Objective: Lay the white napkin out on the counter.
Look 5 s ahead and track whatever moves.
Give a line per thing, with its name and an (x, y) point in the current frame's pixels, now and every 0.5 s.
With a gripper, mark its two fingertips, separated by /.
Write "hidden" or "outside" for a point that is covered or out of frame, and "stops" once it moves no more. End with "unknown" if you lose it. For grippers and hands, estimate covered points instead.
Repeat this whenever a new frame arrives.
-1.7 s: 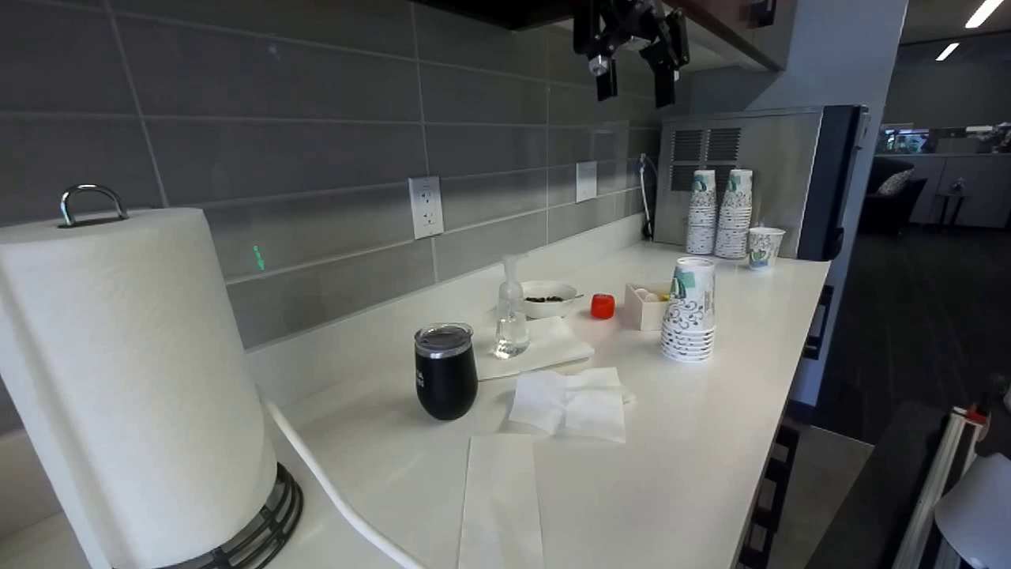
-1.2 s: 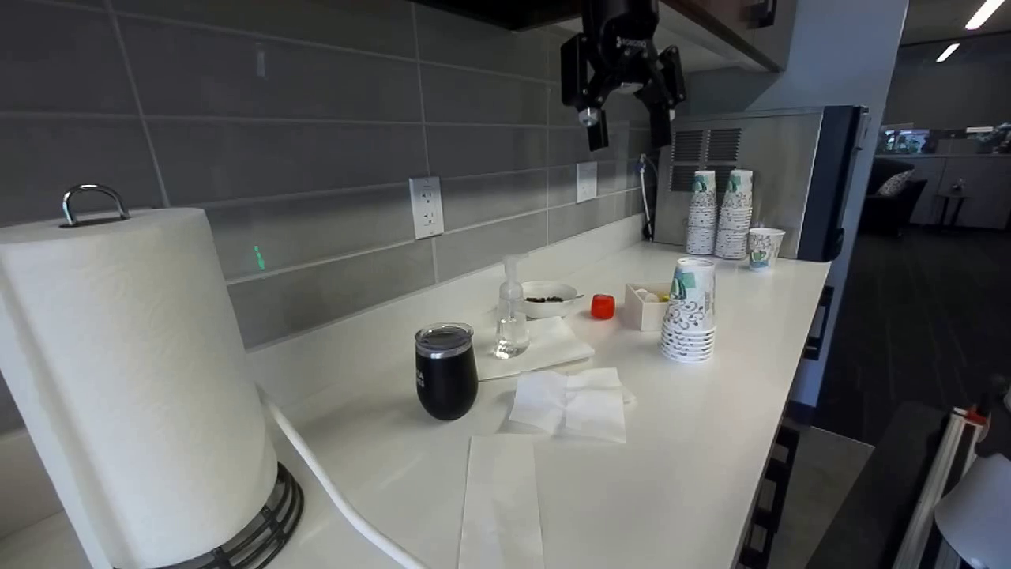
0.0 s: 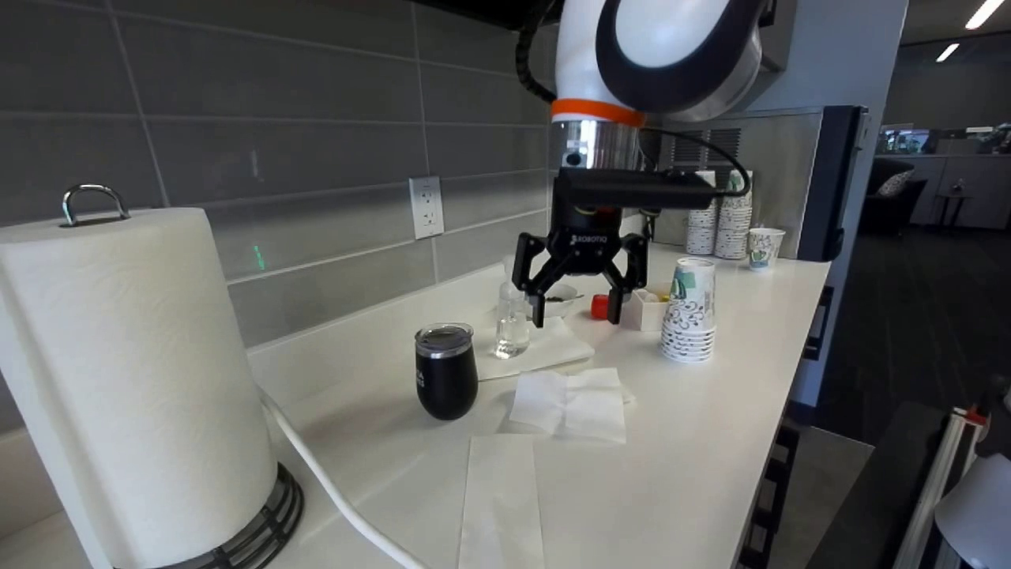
white creased napkin: (569, 405) (569, 405) (569, 405) (569, 406) (563, 407) (545, 409) (530, 408) (535, 378) (539, 348) (537, 327) (530, 319)
gripper: (610, 319)/(542, 323) (601, 369)/(534, 370) (602, 400)/(536, 400) (601, 411)/(537, 411) (579, 423)/(531, 423) (541, 425)/(529, 425) (525, 431)/(525, 431) (535, 420)/(535, 420) (532, 368)/(532, 368) (556, 320)/(556, 320) (566, 312)/(566, 312)

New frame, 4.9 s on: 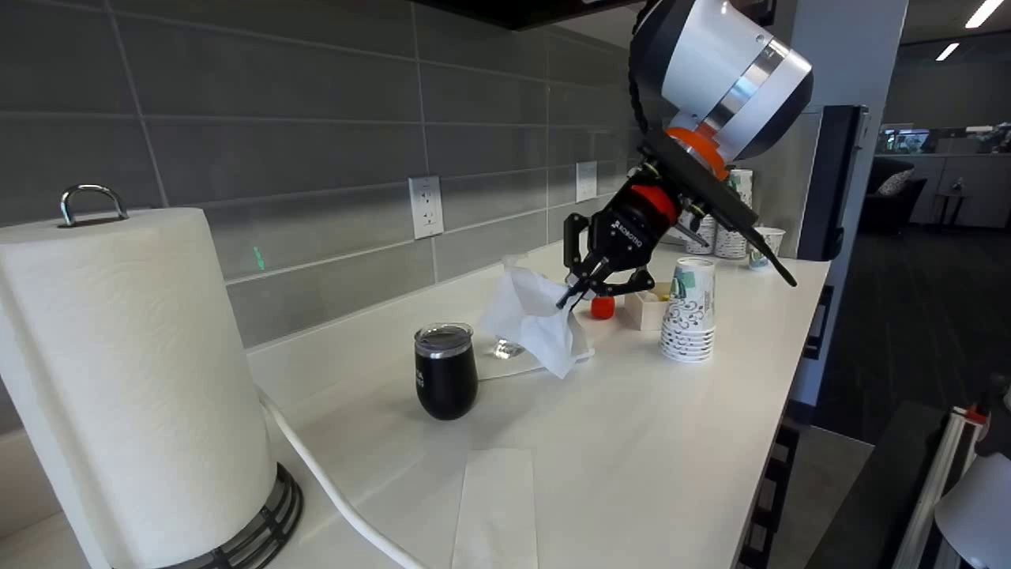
white creased napkin: (529, 318) (537, 331) (545, 344) (557, 352) (595, 352) (639, 360) (675, 351) (660, 332) (642, 344) (623, 360) (604, 375)
gripper: (565, 311)/(564, 311) (576, 327)/(575, 326) (587, 335)/(587, 334) (595, 339)/(594, 339) (607, 330)/(606, 330) (648, 356)/(647, 356) (675, 348)/(674, 349) (656, 329)/(656, 329) (635, 337)/(634, 337) (614, 360)/(614, 360) (596, 383)/(595, 383)

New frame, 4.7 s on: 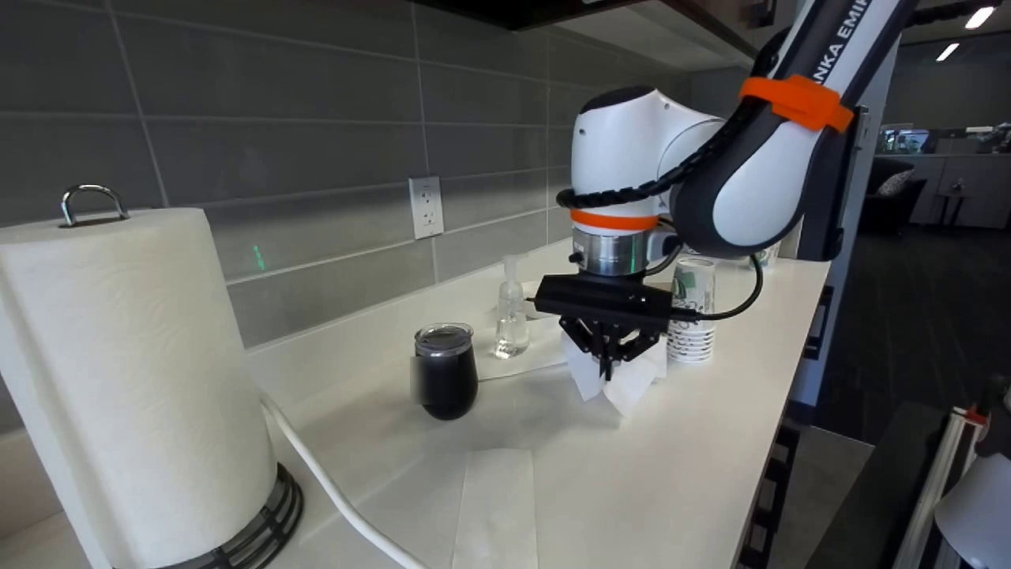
white creased napkin: (614, 367) (591, 385) (557, 411) (541, 423) (547, 425) (555, 425) stops
gripper: (606, 373)/(606, 373) (582, 392)/(582, 392) (549, 431)/(549, 431) (533, 441)/(520, 437) (552, 443)/(502, 424) (577, 428)/(510, 407) (615, 399)/(551, 388) (620, 373)/(561, 362) (620, 367)/(562, 359) (604, 371)/(547, 363) (591, 388)/(534, 381)

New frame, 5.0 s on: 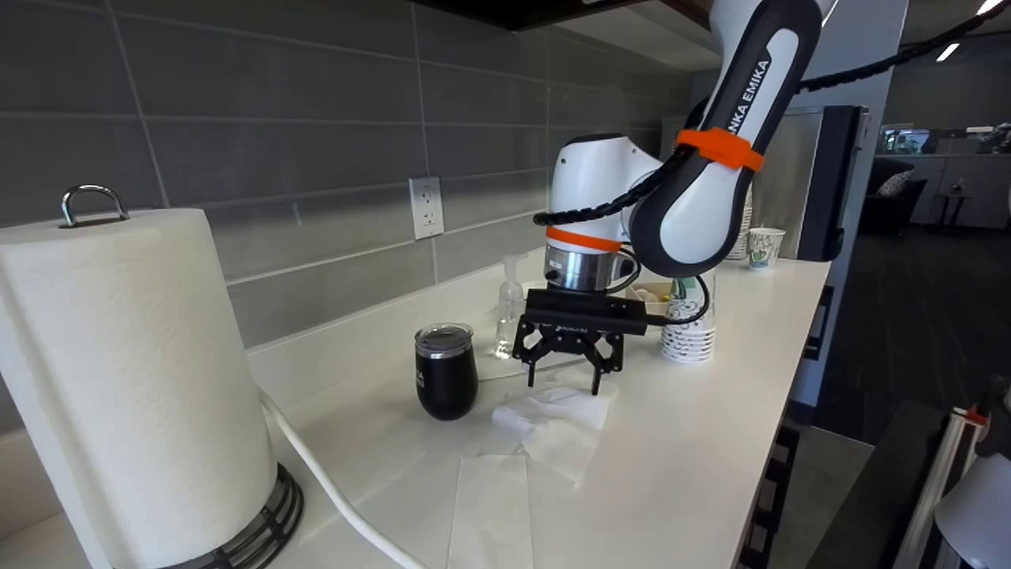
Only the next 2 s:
white creased napkin: (556, 427) (549, 428) (551, 433) (551, 445) (554, 451)
gripper: (591, 388)/(534, 381) (576, 409)/(545, 406) (588, 412)/(530, 407) (587, 429)/(526, 423) (606, 422)/(542, 416)

